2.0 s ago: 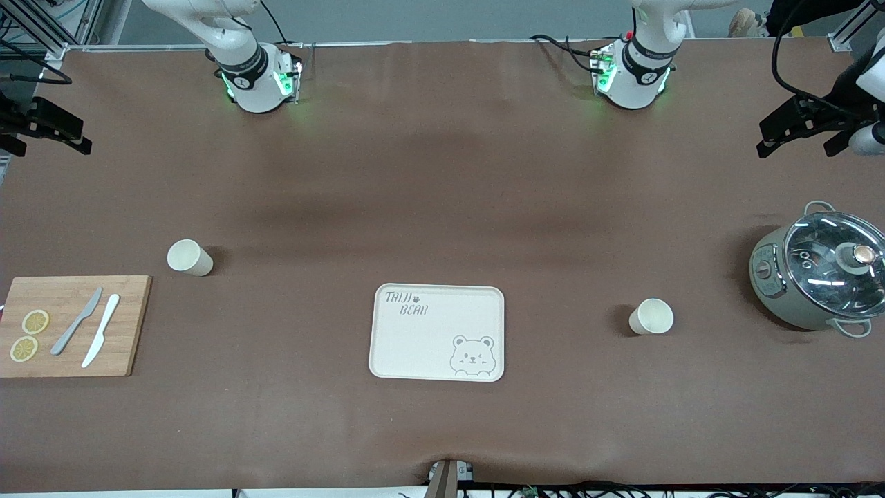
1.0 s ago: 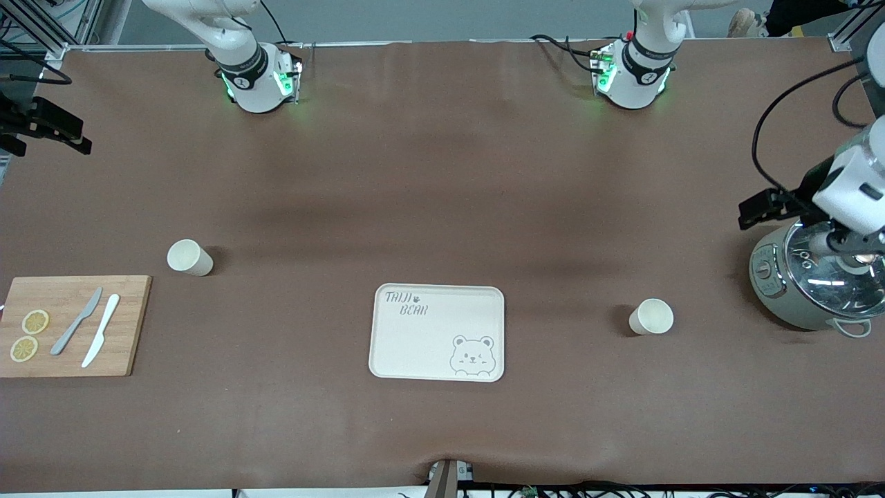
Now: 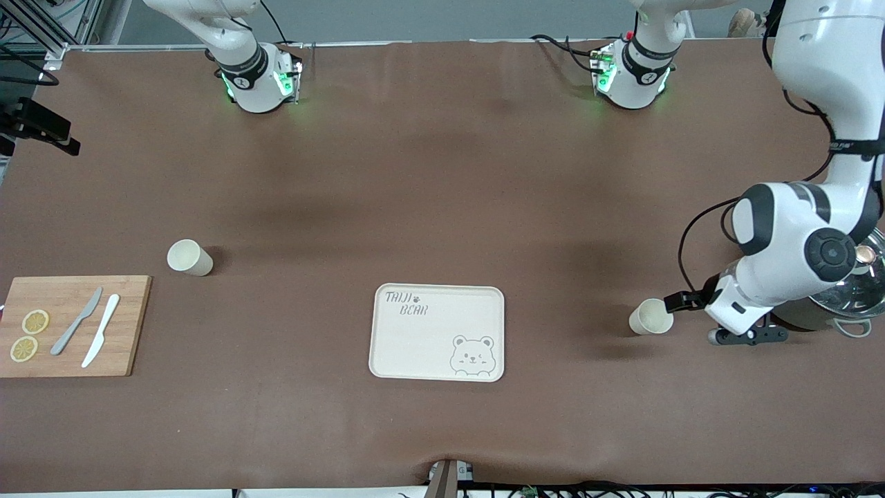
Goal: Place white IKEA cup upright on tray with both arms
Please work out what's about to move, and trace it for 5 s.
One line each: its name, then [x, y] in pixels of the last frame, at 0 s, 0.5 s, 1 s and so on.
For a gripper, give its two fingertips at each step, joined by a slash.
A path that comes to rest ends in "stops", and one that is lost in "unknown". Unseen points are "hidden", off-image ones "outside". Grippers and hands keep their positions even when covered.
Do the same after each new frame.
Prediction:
white cup: [651, 317] [651, 317] [645, 320] [603, 330] [543, 331] [509, 324] [475, 316] stops
white cup: [189, 257] [189, 257] [189, 257] [189, 257] [189, 257] [189, 257] [189, 257] [185, 257] [230, 276] [318, 291] [380, 295]
robot's left gripper: [669, 309]/[709, 307] [655, 318]/[679, 316] [663, 321]/[664, 321] [616, 331]/[618, 331] [552, 331]/[554, 330] [498, 321]/[499, 321] [480, 313]/[492, 309] [486, 332]/[522, 316] [581, 335]/[625, 319] [704, 330]/[756, 321] [809, 292]/[869, 285]
robot's right gripper: [15, 150]/[76, 150] [28, 162]/[87, 162] [44, 185]/[97, 186] [86, 238]/[131, 237] [123, 252]/[163, 251] [152, 253]/[180, 253] [169, 254]/[174, 254] [168, 254]/[169, 254] [212, 275]/[213, 275] [302, 288]/[303, 288] [374, 288]/[375, 289]

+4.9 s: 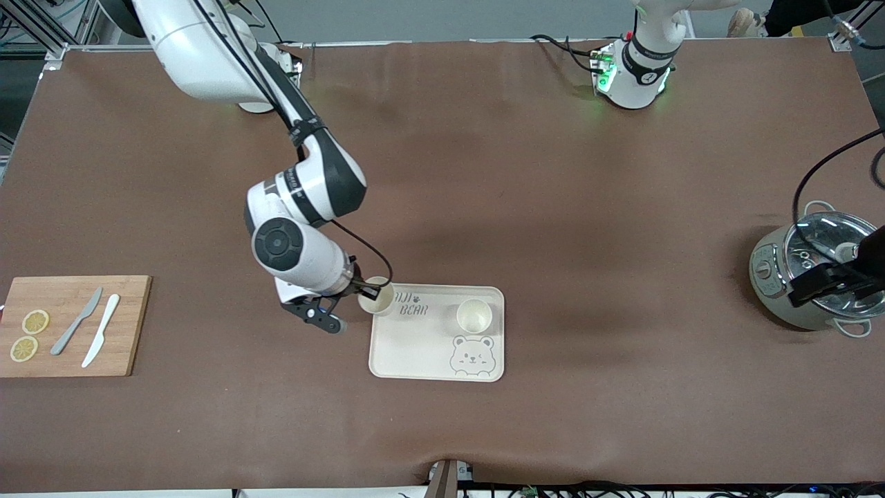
white cup: [376, 295] [397, 297] [399, 300] stops
robot's left gripper: [795, 302]/[853, 294] [809, 233]/[870, 227] [769, 179]/[830, 179] [757, 166]/[817, 166] [754, 168]/[814, 169] [758, 170]/[818, 170] [764, 173]/[824, 172] [769, 173]/[828, 172] [767, 180]/[826, 178] [767, 189]/[825, 187] [771, 193]/[829, 190]
robot's right gripper: [364, 289]/[365, 289] [387, 291]/[388, 292] [382, 299]/[382, 299] [380, 298]/[391, 303] [342, 275]/[380, 293] [235, 250]/[278, 270] [128, 223]/[181, 229] [46, 193]/[110, 188] [22, 153]/[89, 145] [31, 157]/[96, 150] [30, 155]/[94, 148]

